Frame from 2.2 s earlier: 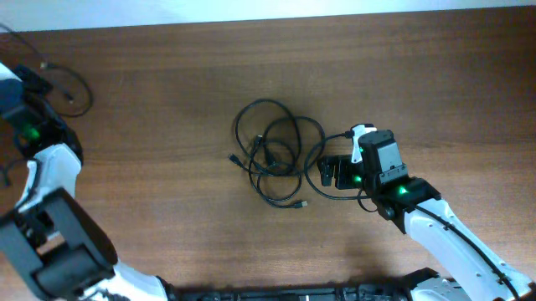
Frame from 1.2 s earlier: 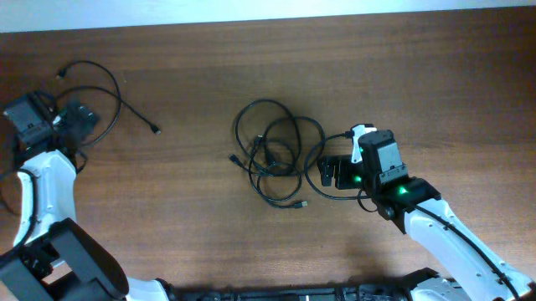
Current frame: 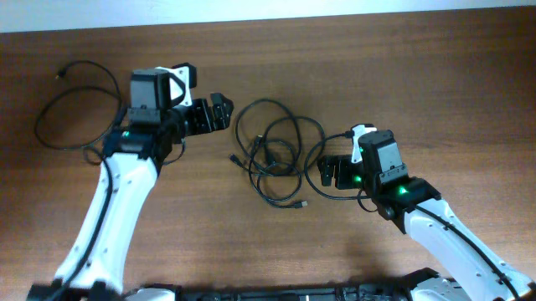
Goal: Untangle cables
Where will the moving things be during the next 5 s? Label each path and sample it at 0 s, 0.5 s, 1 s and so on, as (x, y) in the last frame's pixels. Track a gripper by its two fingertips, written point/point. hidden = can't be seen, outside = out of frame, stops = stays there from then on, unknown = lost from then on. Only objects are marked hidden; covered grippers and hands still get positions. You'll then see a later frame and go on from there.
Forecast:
robot's left gripper: (196, 112)/(232, 105) (170, 117)/(212, 109) (172, 122)/(213, 114) (172, 124)/(213, 116) (172, 124)/(213, 116) (173, 126)/(214, 118) (174, 126)/(214, 118) (205, 115)/(244, 113) (229, 124)/(266, 125) (225, 138)/(257, 130) (233, 141)/(253, 134)
robot's right gripper: (319, 162)/(355, 160) (319, 160)/(355, 158) (293, 174)/(319, 166) (288, 159)/(305, 151) (340, 167)/(370, 161) (342, 174)/(373, 170) (345, 172)/(376, 170) (349, 166)/(381, 169) (342, 164)/(373, 168) (341, 171)/(372, 175) (342, 179)/(373, 183)

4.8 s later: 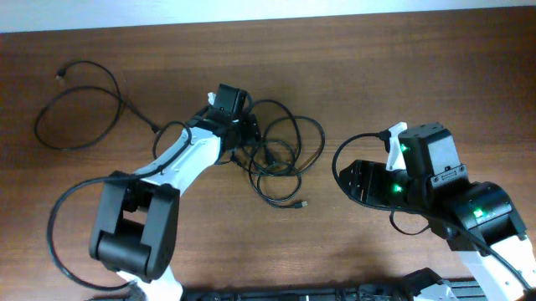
black cable: (277, 141) (275, 142) (261, 110) (255, 75) (243, 81) (219, 80) (217, 83) (211, 78) (208, 73) (208, 72) (211, 77)
thin black cable: (272, 173) (269, 174) (261, 159) (263, 135) (252, 153) (227, 151) (237, 156) (232, 148) (228, 137) (223, 135) (226, 149)
robot's left gripper: (230, 138)/(256, 130) (242, 137)/(242, 137) (233, 82)/(233, 82) (231, 35)/(231, 35) (207, 32)/(207, 32) (186, 38)/(186, 38) (180, 37)/(180, 37) (172, 32)/(172, 32) (169, 29)/(169, 29) (175, 29)/(175, 29) (178, 29)/(178, 29)
robot's right gripper: (342, 176)/(373, 180) (343, 179)/(374, 184) (338, 165)/(370, 170) (310, 151)/(342, 157) (282, 105)/(307, 108) (263, 132)/(287, 133) (245, 134)/(270, 123) (242, 154)/(270, 145) (231, 152)/(255, 150) (241, 143)/(257, 145) (225, 156)/(241, 158)

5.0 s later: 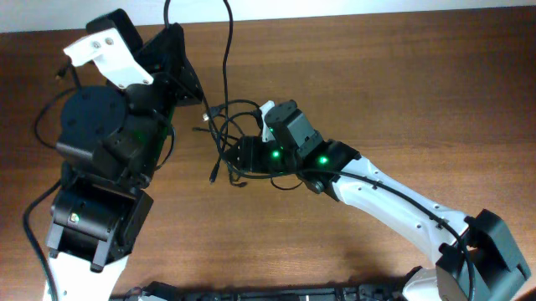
black cable: (211, 77) (218, 77) (214, 82) (218, 85) (218, 87) (216, 88) (214, 90) (148, 119) (145, 93) (169, 59) (178, 53)
thin black cable: (226, 149) (232, 145) (239, 146) (255, 156) (246, 156) (255, 155) (263, 153) (326, 149) (366, 148) stops
robot's left gripper: (178, 29)/(178, 29) (185, 29)/(185, 29) (184, 28)/(184, 28) (183, 28)/(183, 28) (182, 28)/(182, 28) (182, 28)/(182, 28) (182, 30)/(182, 30) (42, 66)/(42, 66) (55, 26)/(55, 26) outside (169, 20)/(169, 20)
robot's right gripper: (225, 156)/(241, 158) (235, 144)/(250, 149) (249, 151)/(257, 154) (247, 149)/(266, 148) (228, 160)/(250, 155) (223, 136)/(247, 149) (241, 137)/(241, 138) (334, 136)/(334, 136) (359, 143)/(367, 149) stops

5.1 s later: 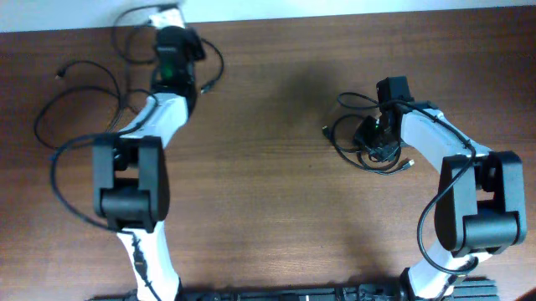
black cable: (180, 52) (190, 60) stops
thin black cable: (367, 148) (367, 148) (367, 148) (367, 148) (367, 148) (358, 147) (347, 145) (337, 144) (337, 144) (339, 148) (279, 111)
robot's left gripper: (184, 28)/(184, 28) (188, 59)/(226, 55) (175, 80)/(222, 79) (202, 99)/(245, 99) (221, 117)/(264, 117) (233, 120)/(276, 124) (235, 118)/(277, 122) (292, 125)/(327, 136) (321, 138)/(347, 154) (330, 149)/(330, 149) (275, 118)/(275, 118)
robot's right gripper: (356, 143)/(369, 151) (347, 135)/(377, 155) (347, 135)/(377, 154) (347, 135)/(377, 154) (347, 135)/(377, 154) (339, 116)/(366, 135) (331, 112)/(352, 129) (406, 144)/(442, 165) (408, 160)/(447, 182) (407, 165)/(446, 187) (404, 169)/(443, 192)

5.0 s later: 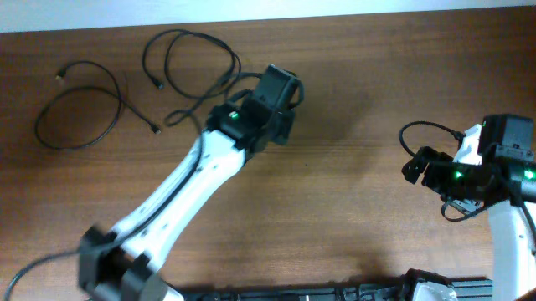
thin black cable: (275, 109) (255, 110) (172, 144) (104, 173) (77, 186) (57, 196) stops
robot's left gripper: (272, 116)/(272, 116) (243, 122)/(243, 122) (162, 131)/(162, 131) (98, 168)/(98, 168) (54, 197)/(54, 197) (40, 191)/(34, 171) (27, 158)/(32, 120) (98, 100)/(141, 90) (62, 147)/(119, 127) (91, 206)/(143, 187) (99, 230)/(150, 212)
robot's right gripper: (404, 169)/(442, 192) (398, 174)/(435, 198) (386, 167)/(419, 191) (386, 169)/(419, 193) (386, 169)/(419, 193) (386, 170)/(419, 193) (386, 171)/(419, 194) (389, 173)/(424, 194) (396, 178)/(435, 192) (394, 183)/(433, 198) (392, 193)/(431, 209)

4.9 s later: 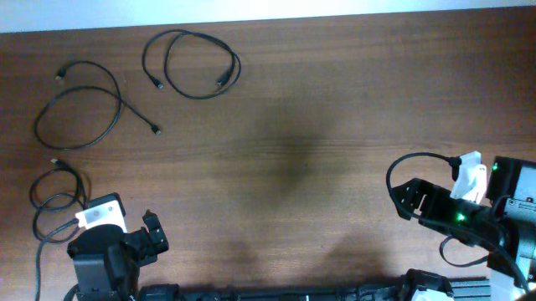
robot's right gripper: (392, 192)/(431, 208) (392, 193)/(431, 209) (392, 193)/(431, 209) (392, 193)/(431, 209) (399, 190)/(440, 206) (391, 170)/(436, 167) (379, 171)/(425, 157) (383, 164)/(430, 151) (383, 162)/(429, 150) (381, 162)/(426, 154) (375, 169)/(418, 163)

